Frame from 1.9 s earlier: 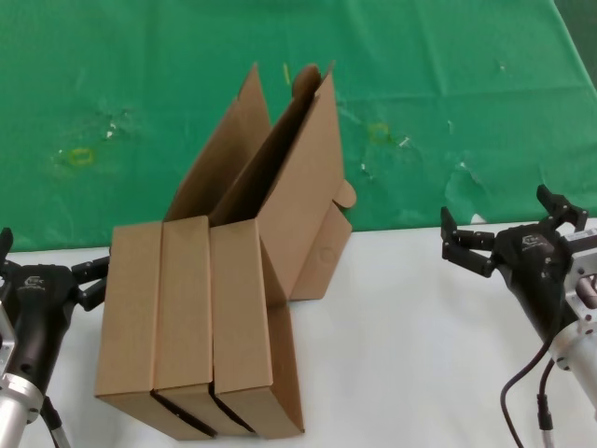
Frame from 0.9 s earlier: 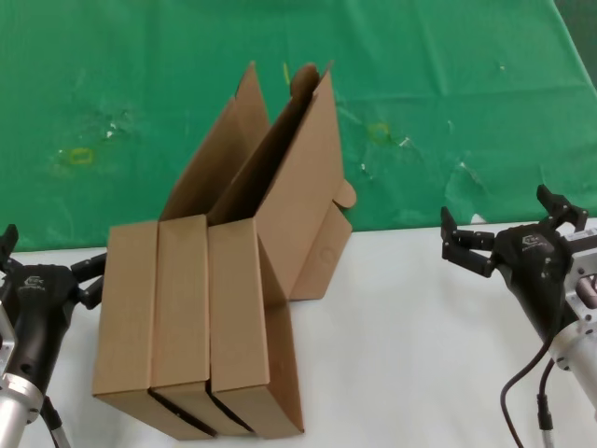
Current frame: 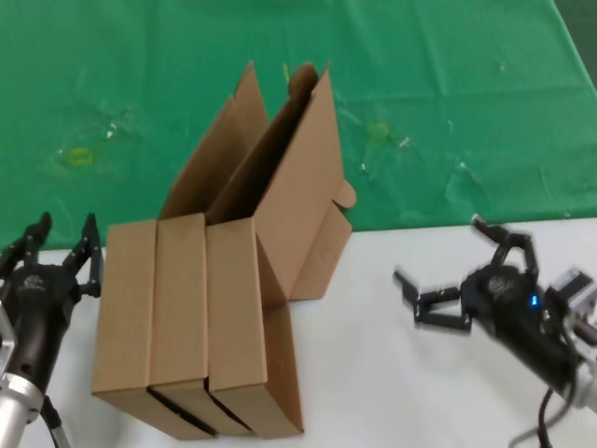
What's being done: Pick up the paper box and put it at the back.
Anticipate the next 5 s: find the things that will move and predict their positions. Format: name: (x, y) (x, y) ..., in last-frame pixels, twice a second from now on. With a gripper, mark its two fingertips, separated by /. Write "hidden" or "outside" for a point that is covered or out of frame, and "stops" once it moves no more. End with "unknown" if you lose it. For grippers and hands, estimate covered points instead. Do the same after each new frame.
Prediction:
brown cardboard box with open lid: (275, 268) (275, 268) (275, 268) (275, 268) (275, 268) (275, 268) (276, 267) (280, 264) (357, 194) (468, 107) (509, 72)
robot's left gripper: (37, 222)/(86, 221) (52, 220)/(73, 219) (59, 219)/(66, 219) stops
robot's right gripper: (396, 276)/(471, 225) (370, 413)/(397, 314) outside/(318, 350) outside/(282, 335) outside/(278, 353) outside/(276, 369) (261, 430)/(267, 392) (262, 416)/(264, 403) (314, 348)/(316, 340) (463, 205)/(465, 198) (531, 158)/(530, 153)

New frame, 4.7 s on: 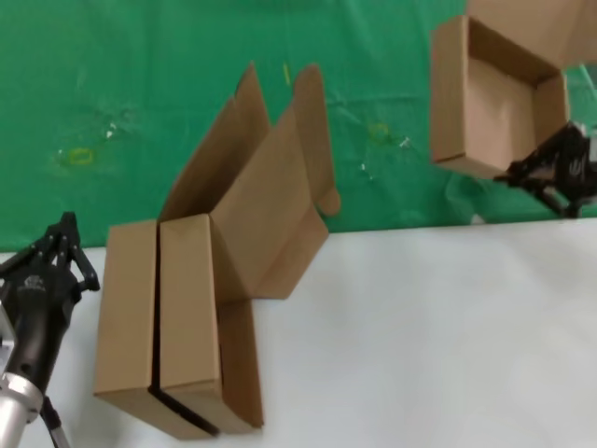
brown cardboard box with open lid: (510, 78) (508, 67) (504, 68) (489, 66) (466, 95) (464, 102) stops
robot's left gripper: (60, 219)/(66, 219) (59, 219)/(66, 219) (59, 219)/(66, 219) (60, 219)/(66, 219) (60, 219)/(66, 219) (60, 219)/(66, 219) (57, 219)/(68, 219) (44, 221)/(80, 220) (25, 226)/(96, 224) (8, 232)/(107, 230) (3, 235)/(110, 232)
robot's right gripper: (498, 180)/(499, 174) (523, 156)/(522, 151) (510, 157)/(509, 152) (497, 157)/(496, 152) (491, 165)/(491, 157) (493, 172)/(491, 150) (495, 182)/(492, 137) (500, 194)/(494, 122) (495, 198)/(490, 119) (419, 214)/(428, 137) (365, 224)/(395, 151)

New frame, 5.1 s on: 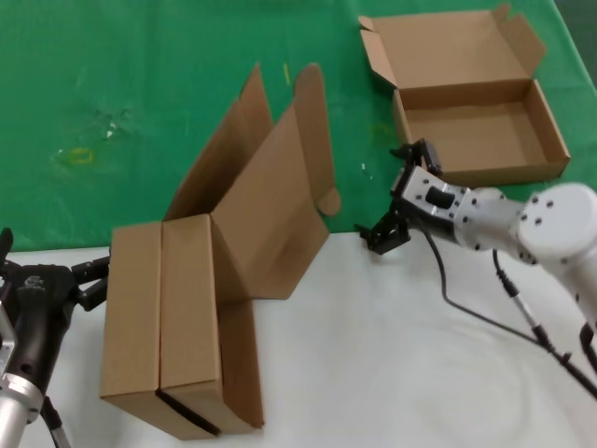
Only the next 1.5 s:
robot's right gripper: (359, 224)/(394, 153) (355, 222)/(414, 163) (394, 217)/(473, 178) (445, 216)/(537, 196)

